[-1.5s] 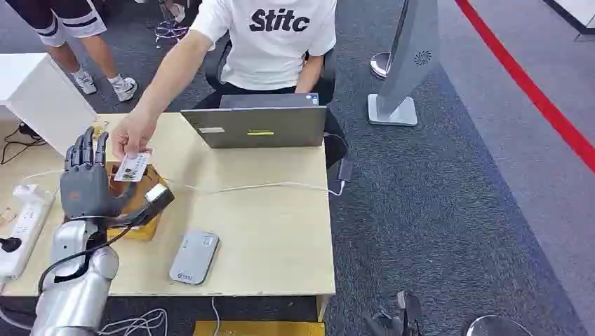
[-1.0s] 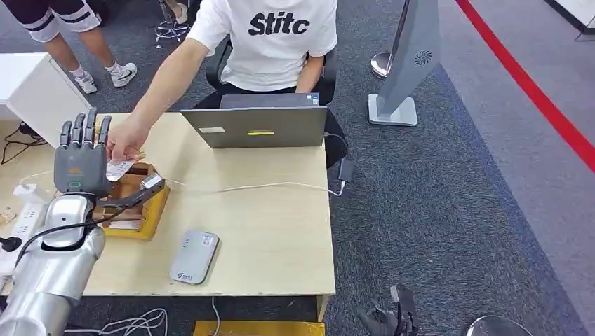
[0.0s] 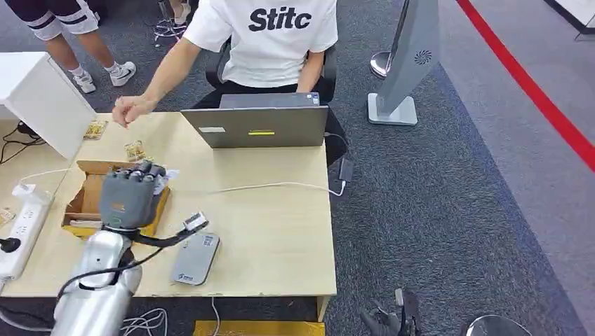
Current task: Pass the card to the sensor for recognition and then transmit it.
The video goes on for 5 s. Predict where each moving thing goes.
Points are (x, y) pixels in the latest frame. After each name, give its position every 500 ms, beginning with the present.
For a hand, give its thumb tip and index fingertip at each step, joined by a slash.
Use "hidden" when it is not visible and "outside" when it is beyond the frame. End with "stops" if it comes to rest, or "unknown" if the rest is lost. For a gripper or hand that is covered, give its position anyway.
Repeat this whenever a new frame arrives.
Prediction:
white printed card: (163, 180) (170, 210) (177, 239) (177, 261) (156, 226) (139, 199) (133, 193) (114, 176) (105, 168) (174, 154) (160, 175)
gold patterned card: hidden hidden hidden (122, 232) hidden (132, 261) stops
left robot hand: (160, 185)/(161, 172) (169, 214)/(169, 200) (177, 242)/(177, 228) (178, 264)/(178, 248) (159, 230)/(157, 216) (139, 204)/(134, 192) (132, 200)/(127, 186) (115, 183)/(110, 168) (104, 174)/(98, 159) (105, 182)/(92, 138) (105, 182)/(89, 131)
right robot hand: (361, 312)/(375, 306) (366, 318)/(380, 313) (372, 324)/(385, 319) (374, 326)/(388, 323) (370, 322)/(383, 318) (367, 320)/(381, 315) (367, 319)/(380, 315) (366, 319)/(379, 314) (361, 317)/(375, 311) stops
human hand on the left: (127, 122)/(123, 126) (123, 157)/(116, 164) (119, 193)/(110, 201) (107, 217)/(97, 234) (87, 174)/(81, 188) (100, 140)/(95, 141) (127, 173)/(139, 175) (115, 163)/(104, 166) (106, 158)/(95, 160) (137, 135)/(127, 142) (86, 173)/(72, 180)

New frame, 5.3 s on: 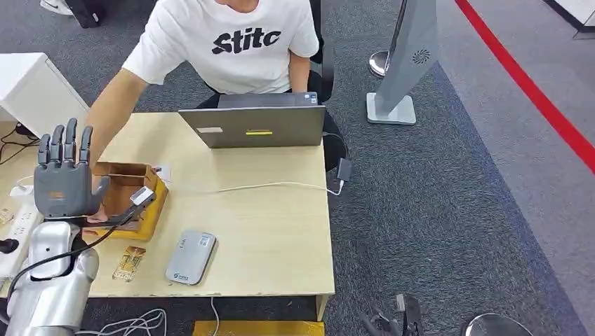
tan patterned card: hidden hidden hidden hidden hidden hidden hidden hidden hidden (113, 215) (101, 202)
left robot hand: (105, 178)/(89, 127) (125, 198)/(114, 149) (145, 217)/(139, 170) (159, 232)/(155, 186) (138, 240)/(139, 193) (127, 245)/(127, 198) (127, 246)/(127, 200) (127, 246)/(127, 200) (123, 228)/(125, 213) (118, 224)/(119, 210) (103, 210)/(103, 196)
human hand on the left: (105, 219)/(94, 230) (106, 172)/(95, 177) (108, 124)/(95, 123) (210, 66)/(205, 74) (274, 96)/(270, 100) (274, 96)/(270, 100) (274, 96)/(270, 100) (271, 96)/(267, 100) (274, 96)/(270, 100) (274, 94)/(267, 98) (237, 105)/(224, 108)

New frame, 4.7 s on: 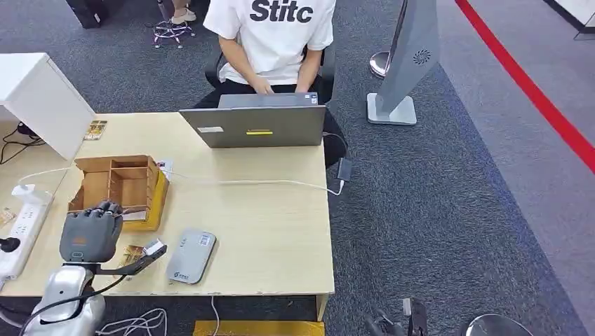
gold patterned card: (94, 130) hidden hidden hidden (94, 130) (97, 129) (99, 128) (99, 128) hidden hidden (193, 97)
tan patterned card: (113, 215) (92, 194) (71, 172) (50, 150) (156, 136) (179, 133) (179, 133) (181, 132) (185, 132) hidden (194, 101)
black smartphone: hidden hidden hidden (121, 121) (121, 121) (131, 122) (138, 126) stops
left robot hand: (116, 223)/(117, 209) (94, 201)/(93, 187) (72, 180)/(69, 165) (50, 159)/(46, 143) (62, 169)/(46, 121) (65, 170)/(44, 115) outside outside outside outside outside
right robot hand: (366, 318)/(379, 313) (364, 317)/(377, 312) (363, 317)/(376, 311) (361, 316)/(374, 310) (361, 316)/(374, 310) (361, 316)/(374, 310) outside outside outside (377, 330)/(379, 317) (377, 332)/(378, 320)
human hand on the left: (273, 93)/(266, 97) (213, 114)/(196, 116) (152, 134)/(126, 134) (92, 155)/(56, 152) (166, 130)/(155, 134) (163, 118)/(144, 121) (132, 121)/(114, 124) (132, 124)/(121, 129) (184, 123)/(176, 131) (192, 120)/(183, 126) (191, 98)/(185, 106)

